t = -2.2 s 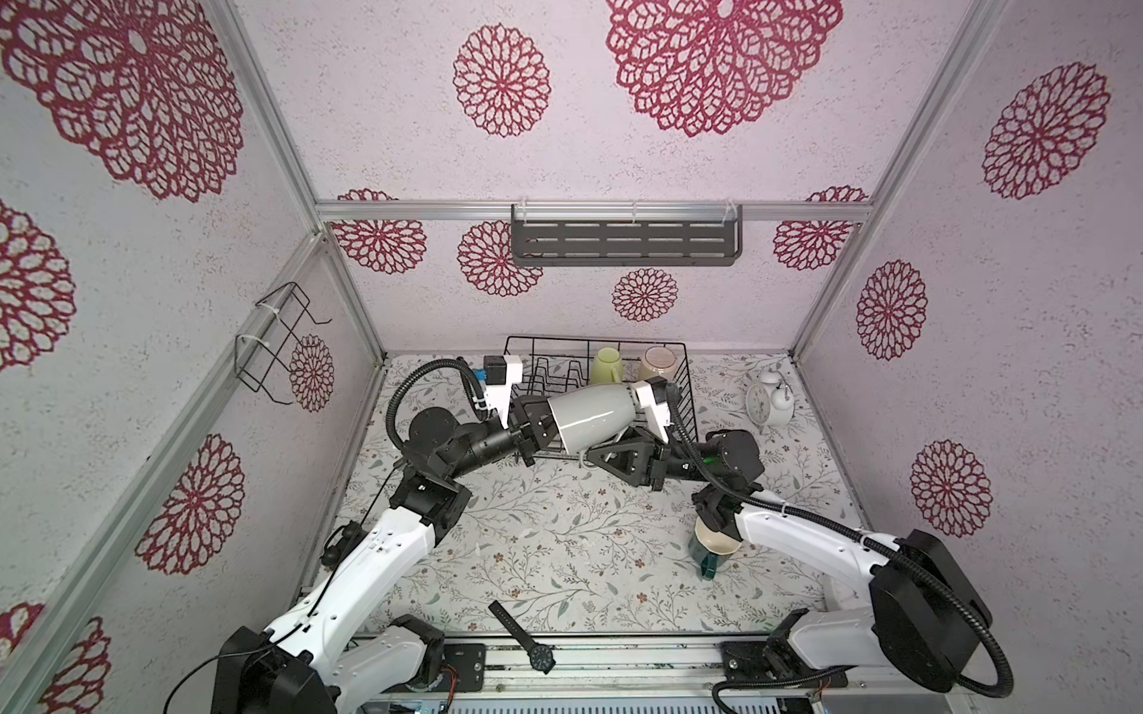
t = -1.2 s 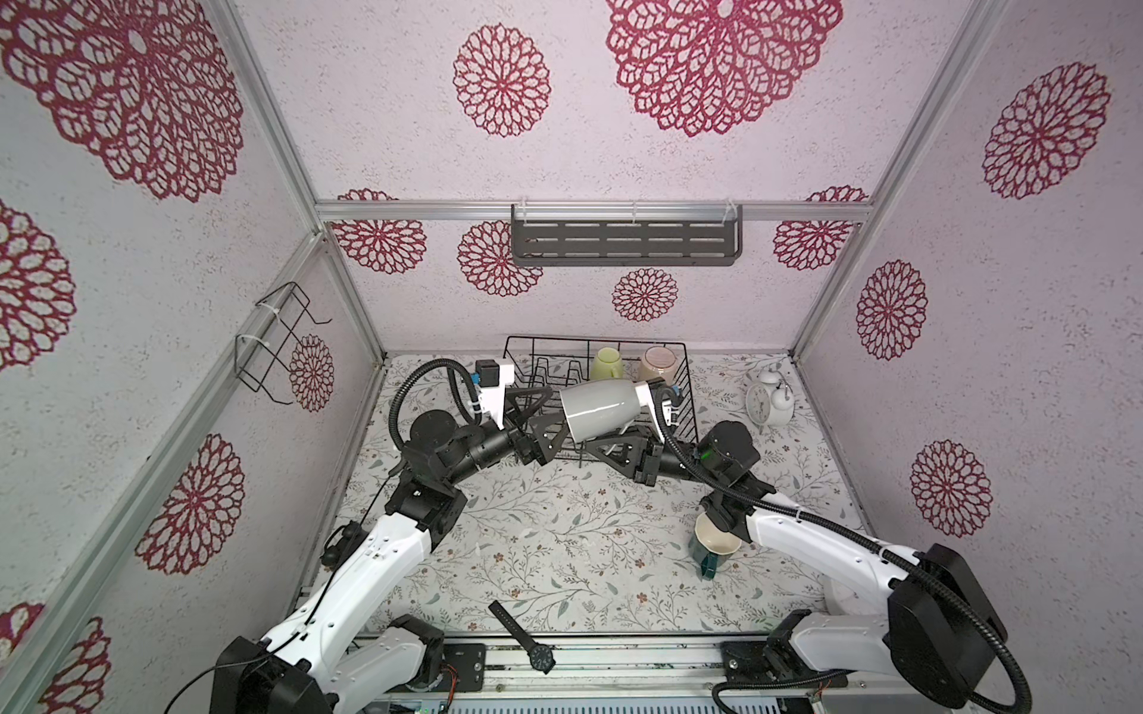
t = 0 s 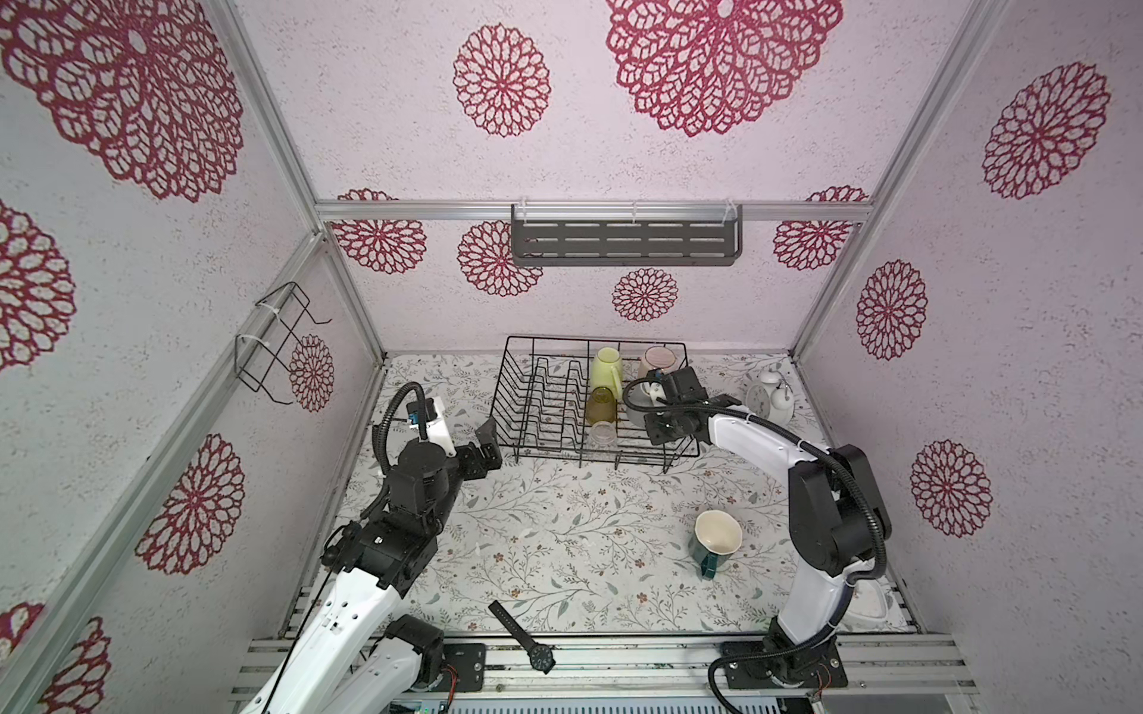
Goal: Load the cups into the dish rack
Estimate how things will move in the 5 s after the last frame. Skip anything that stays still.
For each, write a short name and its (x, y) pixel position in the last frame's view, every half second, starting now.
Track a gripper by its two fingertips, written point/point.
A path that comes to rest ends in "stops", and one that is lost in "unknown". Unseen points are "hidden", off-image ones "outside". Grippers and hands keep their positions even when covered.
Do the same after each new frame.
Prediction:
teal mug with cream interior: (714, 543) (714, 543) (714, 543) (714, 543) (714, 543) (714, 543) (714, 543) (714, 543) (714, 543) (706, 541) (688, 533)
robot's left gripper: (443, 430)/(492, 421) (436, 440)/(486, 430) (435, 441)/(485, 431) (434, 442)/(484, 432) (433, 442)/(483, 432) (435, 442)/(484, 433) (444, 440)/(493, 433) (478, 432)/(524, 431) (496, 424)/(542, 429) stops
robot's right gripper: (651, 428)/(657, 426) (652, 432)/(657, 430) (654, 427)/(660, 425) (653, 426)/(665, 422) (662, 425)/(674, 421) (661, 422)/(678, 416) (669, 407)/(695, 400) (711, 434)/(759, 448) (715, 508)/(760, 524) (725, 546)/(735, 550) (706, 536)/(711, 537)

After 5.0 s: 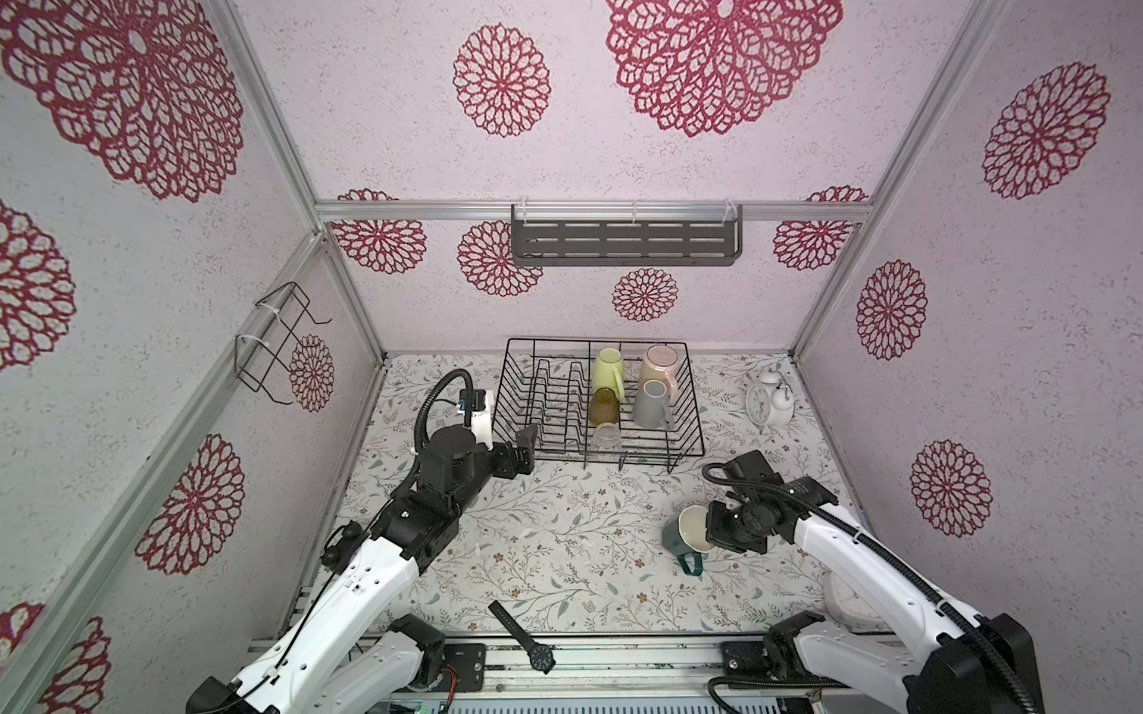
teal mug with cream interior: (689, 535) (667, 511) (652, 517) (638, 530) (635, 534) (636, 534) (636, 534) (632, 535) (607, 511) (583, 464) (591, 445)
robot's left gripper: (489, 423)/(536, 428) (517, 435)/(558, 449) (527, 446)/(566, 460) (517, 455)/(558, 471) (544, 473)/(577, 490) (594, 488)/(629, 514) (599, 498)/(633, 525) (611, 518)/(622, 529) (601, 509)/(604, 512) (555, 446)/(558, 448) (568, 413)/(571, 415)
robot's right gripper: (708, 538)/(712, 540) (681, 509)/(685, 510) (659, 523)/(663, 523) (655, 531)/(660, 530) (635, 518)/(660, 513) (692, 485)/(728, 489) (703, 477)/(740, 485) (705, 474)/(741, 483) (695, 468)/(727, 475) (635, 469)/(643, 469) (617, 454)/(616, 459)

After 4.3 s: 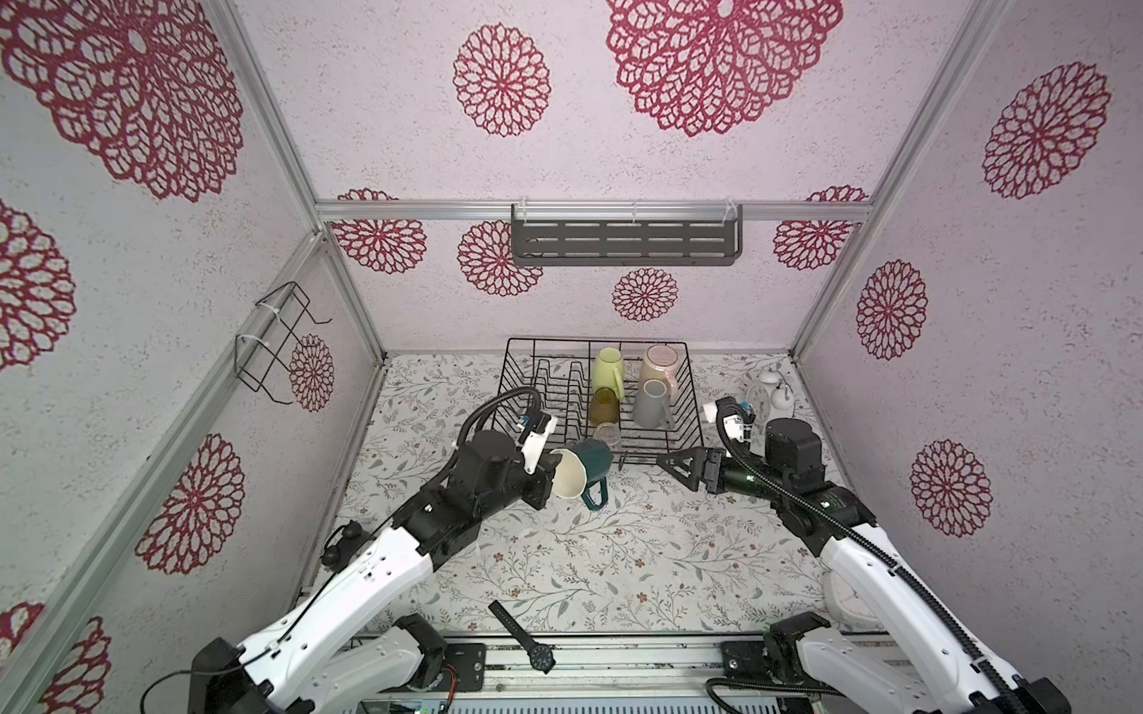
teal mug with cream interior: (580, 471) (588, 453) (596, 434) (598, 421) (593, 416) (593, 414) (595, 423) (593, 421) (604, 419) (636, 413) (652, 414)
robot's left gripper: (558, 457)/(562, 459) (561, 417)/(565, 419) (571, 413)/(575, 415) (572, 414)/(576, 416) (569, 410)/(572, 412) (566, 407)/(569, 409) (571, 419)/(574, 421) (570, 416)/(573, 418) (553, 409)/(586, 434) (519, 407)/(564, 426) (463, 421)/(515, 423)
robot's right gripper: (657, 460)/(673, 460) (616, 466)/(619, 471) (613, 446)/(609, 451) (601, 448)/(597, 454) (596, 450)/(594, 453) (593, 446)/(591, 449) (596, 447)/(594, 452) (597, 454)/(596, 456) (599, 446)/(598, 447) (635, 428)/(640, 429) (661, 441)/(667, 440)

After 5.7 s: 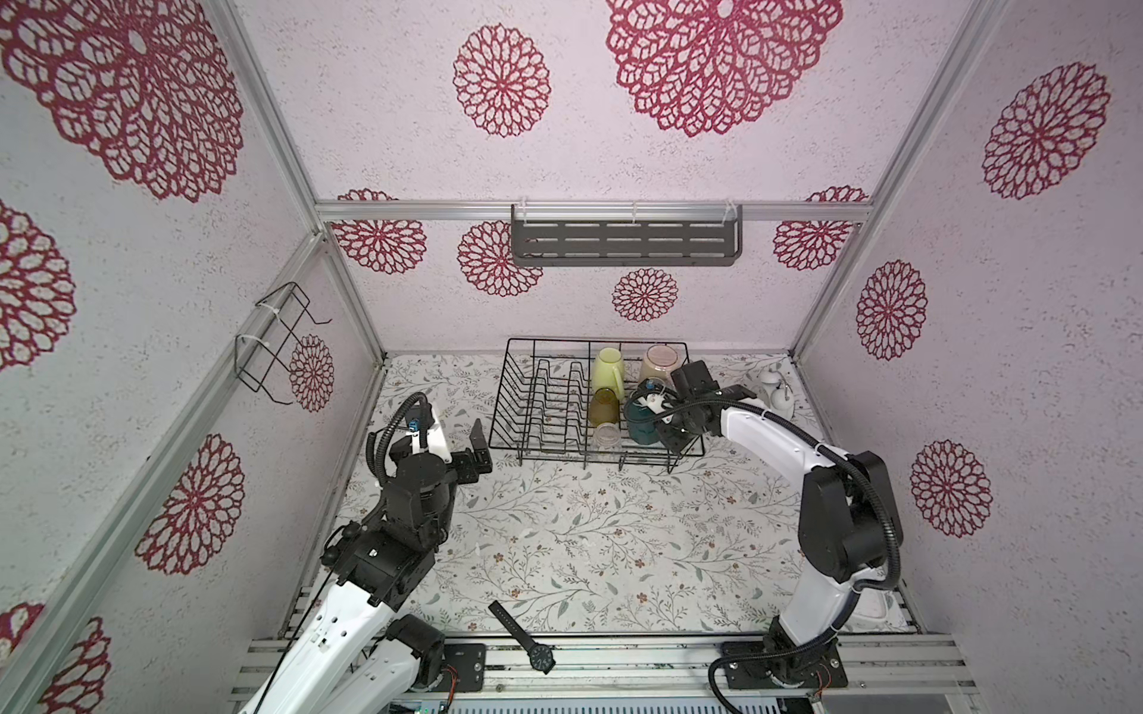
robot's left gripper: (423, 429)/(478, 422) (425, 432)/(479, 425) (429, 432)/(481, 424) (427, 433)/(479, 424) (425, 434)/(479, 426) (427, 434)/(480, 425) (429, 431)/(482, 423) (430, 433)/(482, 425) (407, 437)/(461, 424) (395, 455)/(445, 447) (404, 456)/(450, 449)
robot's right gripper: (662, 437)/(666, 432) (669, 444)/(672, 439) (669, 442)/(672, 437) (665, 446)/(669, 437) (671, 445)/(674, 437) (678, 443)/(680, 437) (684, 442)/(687, 436) (689, 439)/(697, 425) (697, 409)/(740, 384) (748, 452)/(797, 459) (747, 464)/(793, 473)

